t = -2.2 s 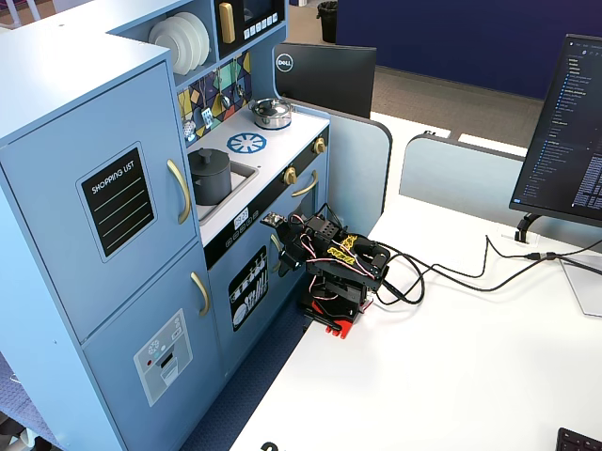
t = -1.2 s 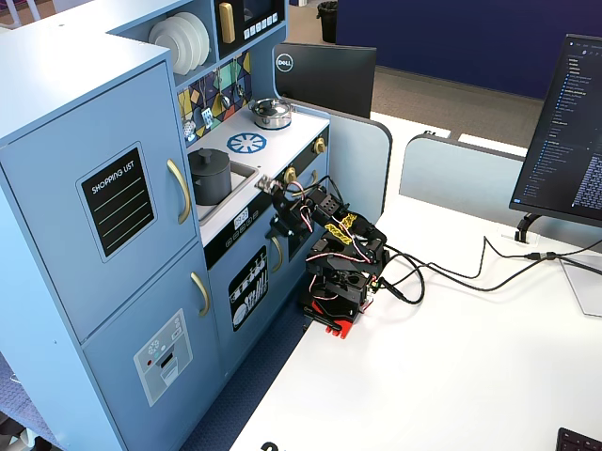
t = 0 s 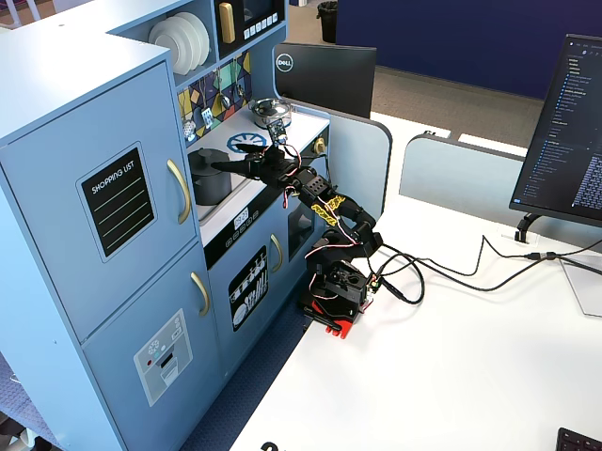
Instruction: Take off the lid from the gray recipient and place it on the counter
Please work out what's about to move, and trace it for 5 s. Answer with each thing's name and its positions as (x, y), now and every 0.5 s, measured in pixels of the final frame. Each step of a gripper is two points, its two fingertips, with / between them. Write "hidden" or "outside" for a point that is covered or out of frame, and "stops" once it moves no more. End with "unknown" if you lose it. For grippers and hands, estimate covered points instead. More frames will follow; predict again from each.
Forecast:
gray pot lid: (208, 162) (208, 162) (208, 162) (208, 162) (208, 162) (208, 160) (209, 156) (219, 146) (243, 128) (258, 136) (262, 148)
black robot gripper: (211, 165)/(234, 146) (201, 169)/(226, 147) (193, 172)/(214, 151) (190, 170)/(206, 150) (194, 167)/(201, 155) (198, 162)/(201, 156) (200, 158)/(203, 152) (212, 146)/(214, 140) (238, 126)/(239, 122) (252, 133)/(255, 130) (255, 145)/(258, 141)

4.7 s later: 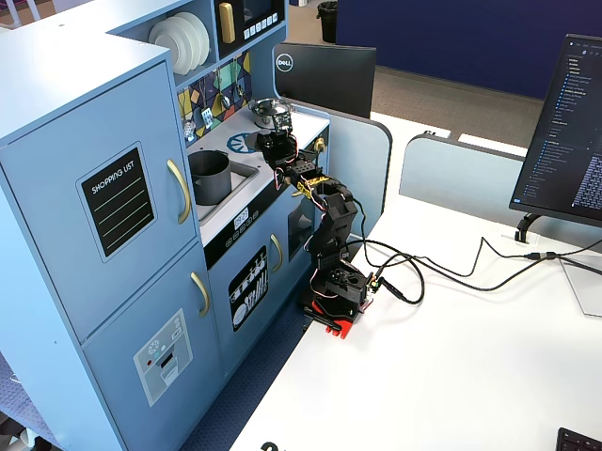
gray pot lid: (262, 142) (262, 151) stops
black robot gripper: (256, 139)/(259, 135) (255, 148)/(258, 145) (248, 152)/(259, 145) (242, 155)/(261, 145) (241, 156)/(261, 145) (243, 145)/(272, 133) (264, 179)/(276, 173) (266, 208)/(274, 204) (267, 238)/(272, 234) (269, 268)/(271, 265) (276, 272)/(277, 270)

